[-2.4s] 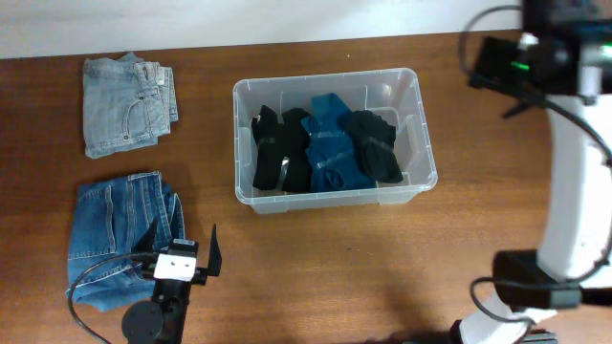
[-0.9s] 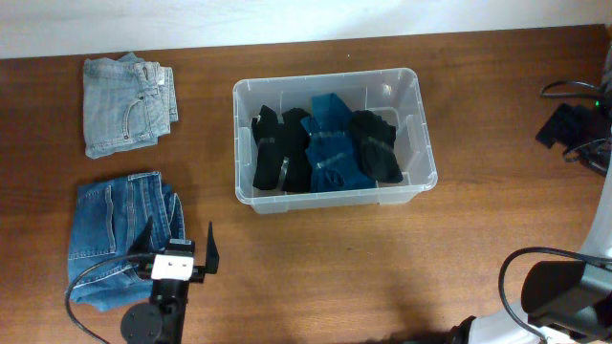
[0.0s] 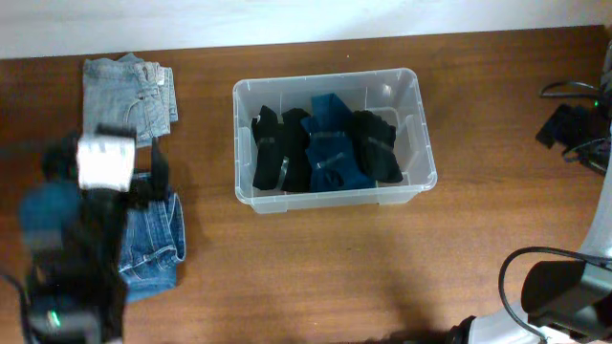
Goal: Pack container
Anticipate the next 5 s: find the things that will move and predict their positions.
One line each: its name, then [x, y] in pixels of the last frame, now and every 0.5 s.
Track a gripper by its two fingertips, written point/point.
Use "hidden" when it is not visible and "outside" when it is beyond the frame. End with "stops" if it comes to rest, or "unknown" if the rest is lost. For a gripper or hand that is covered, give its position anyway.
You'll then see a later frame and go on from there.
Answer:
robot's left gripper: [79, 139]/[152, 146] [67, 60]/[127, 69] [28, 114]/[79, 102] [46, 90]/[93, 86] [52, 123]/[87, 104] [72, 134]/[101, 114] [73, 142]/[102, 120] [79, 147]/[105, 123] [87, 151]/[111, 127] [94, 150]/[118, 126] [113, 143]/[138, 121]

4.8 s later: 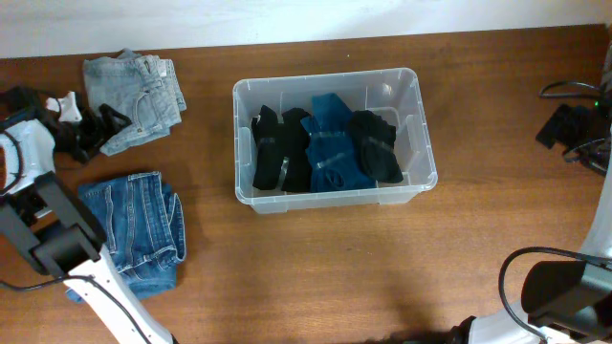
light blue folded jeans: [133, 100] [132, 95] [130, 90] [129, 85] [143, 53] [249, 36] [341, 56] [385, 82] [422, 99] [431, 92] [425, 115]
robot's left gripper: [109, 145]/[133, 122] [120, 140]/[134, 127] [126, 134]/[128, 132] [115, 97]/[117, 95] [111, 26]/[115, 24] [239, 16]/[243, 15] [344, 39]/[349, 40] [413, 65]/[418, 67] [409, 87]/[413, 89] [421, 80]/[425, 82] [422, 102]/[425, 103]

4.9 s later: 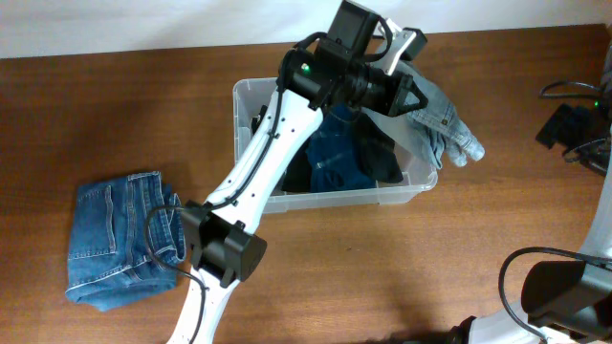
light blue folded jeans: [424, 115] [430, 118] [413, 130] [386, 123] [354, 131] [334, 133] [334, 133] [334, 133] [335, 134] [339, 140] [341, 144]
robot's left gripper: [421, 102]/[424, 103] [425, 100]/[430, 102] [403, 106]/[408, 108] [346, 93]/[350, 93] [305, 101]/[310, 102] [249, 85]/[291, 86] [327, 86]/[327, 86] [362, 84]/[362, 84] [359, 91]/[359, 91] [368, 110]/[368, 110] [354, 79]/[385, 95]

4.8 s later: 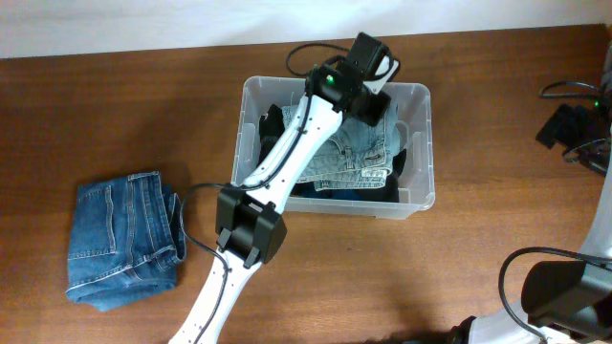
light blue folded jeans: [341, 144] [341, 144] [341, 144] [341, 144] [341, 144] [341, 144] [339, 140] [332, 131] [329, 124] stops
clear plastic bin: [335, 147] [335, 147] [335, 147] [335, 147] [335, 147] [335, 147] [333, 144] [328, 136] [326, 131] stops
robot's left gripper: [369, 100]/[378, 105] [279, 52]/[327, 67] [210, 78]/[259, 83] [227, 124]/[260, 127] [225, 135]/[256, 138] [235, 139]/[246, 141] [240, 137]/[243, 137] [232, 134]/[235, 134] [217, 135]/[240, 131] [193, 100]/[238, 93] [108, 87]/[164, 67]

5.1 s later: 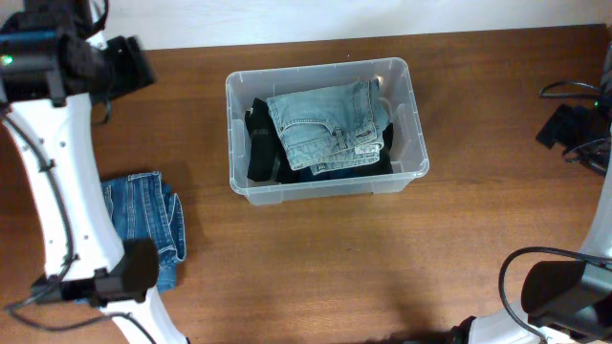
dark blue folded jeans: [125, 240] [125, 240] [126, 239] [129, 231] [136, 209] [141, 186] [142, 182] stops
robot's left gripper: [104, 95]/[138, 80] [105, 165]/[105, 165] [117, 216]/[117, 216] [132, 231]/[132, 231] [136, 193]/[136, 193] [169, 138]/[169, 138] [105, 139]/[123, 116] [65, 189]/[98, 159] [68, 194]/[108, 173] [85, 201]/[122, 180] [100, 200]/[131, 179]

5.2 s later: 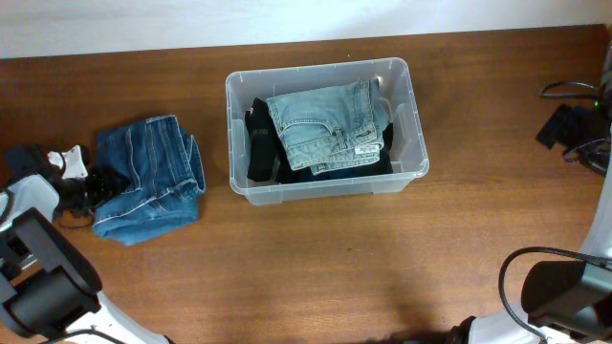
dark blue folded jeans: [147, 181] [150, 178] [124, 126] [197, 104] [277, 85] [320, 91] [331, 116] [331, 122] [329, 121] [328, 129] [331, 145]
robot's left gripper: [112, 196]/[129, 184] [121, 188]/[123, 186] [100, 119]/[103, 117] [145, 67]/[149, 66] [235, 55]/[240, 56] [299, 82]/[303, 87] [308, 104]/[312, 110] [307, 106]/[310, 111] [306, 96]/[310, 101] [300, 117]/[305, 121] [316, 126]/[321, 130]

